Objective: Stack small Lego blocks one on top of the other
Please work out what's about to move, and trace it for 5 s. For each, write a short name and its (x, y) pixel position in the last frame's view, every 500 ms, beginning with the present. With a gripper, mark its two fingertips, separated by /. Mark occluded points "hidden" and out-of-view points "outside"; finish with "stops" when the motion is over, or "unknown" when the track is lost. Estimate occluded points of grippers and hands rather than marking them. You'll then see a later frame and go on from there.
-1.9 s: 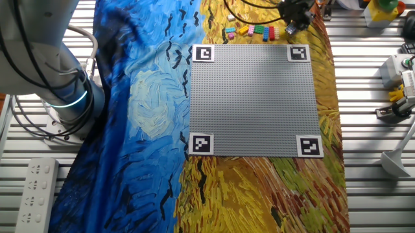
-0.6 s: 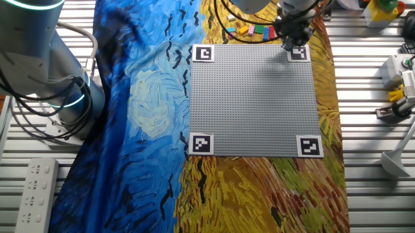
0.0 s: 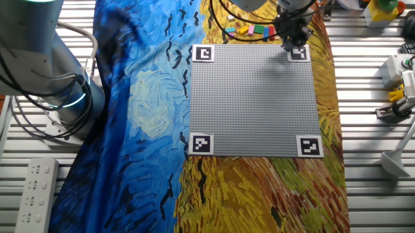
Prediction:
black Lego plate: (291, 43) (290, 51) (290, 54) (290, 58) (290, 61) (289, 68) (288, 70) (288, 70) (288, 71) stops
gripper: (285, 44)/(292, 48) (285, 52)/(293, 56) (285, 56)/(292, 60) (285, 55)/(292, 59) (286, 59)/(292, 64) (285, 66)/(292, 72) (285, 68)/(291, 73) stops

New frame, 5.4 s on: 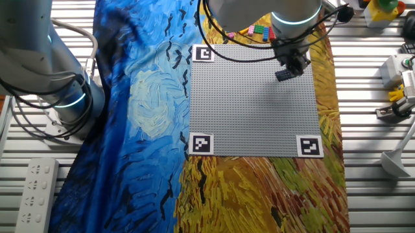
gripper: (283, 64)/(292, 72) (284, 63)/(285, 64) (285, 62)/(285, 62) (284, 62)/(284, 62) (285, 62)/(285, 62) (287, 62)/(287, 62) (290, 66)/(290, 66) (290, 69)/(290, 69) (288, 71)/(288, 71) (284, 72)/(284, 72) (278, 73)/(278, 73)

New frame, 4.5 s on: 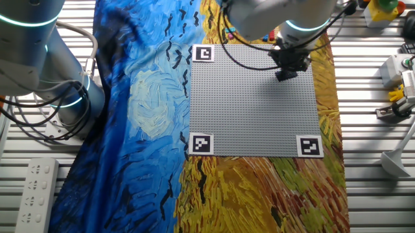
black Lego plate: (286, 74) (283, 76) (276, 76) (273, 76) (273, 76) (273, 76) (273, 77) (273, 78) stops
gripper: (284, 72)/(284, 72) (278, 73)/(278, 73) (271, 73)/(271, 73) (271, 73)/(271, 73) (274, 68)/(274, 68) (277, 64)/(277, 64) (277, 65)/(277, 65) (277, 68)/(277, 68) (278, 71)/(278, 71) stops

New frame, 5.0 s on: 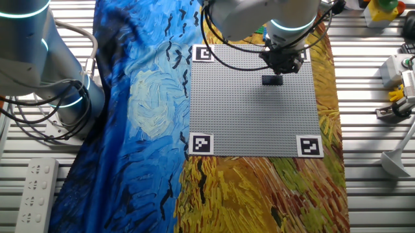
gripper: (277, 73)/(277, 73) (276, 76)/(276, 76) (272, 77)/(272, 77) (271, 78)/(271, 78) (271, 79)/(271, 79) (271, 79)/(271, 79) (270, 78)/(270, 78) (271, 78)/(271, 78) (271, 78)/(271, 78) (274, 69)/(274, 69) (281, 44)/(281, 44)

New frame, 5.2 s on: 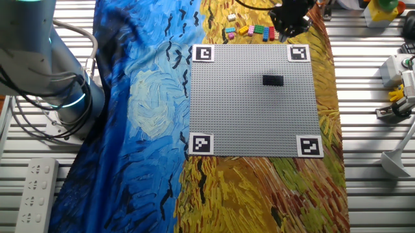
gripper: (281, 43)/(281, 43) (279, 56)/(279, 56) (277, 61)/(277, 61) (277, 61)/(277, 61) (277, 68)/(277, 68) (275, 76)/(275, 76) stops

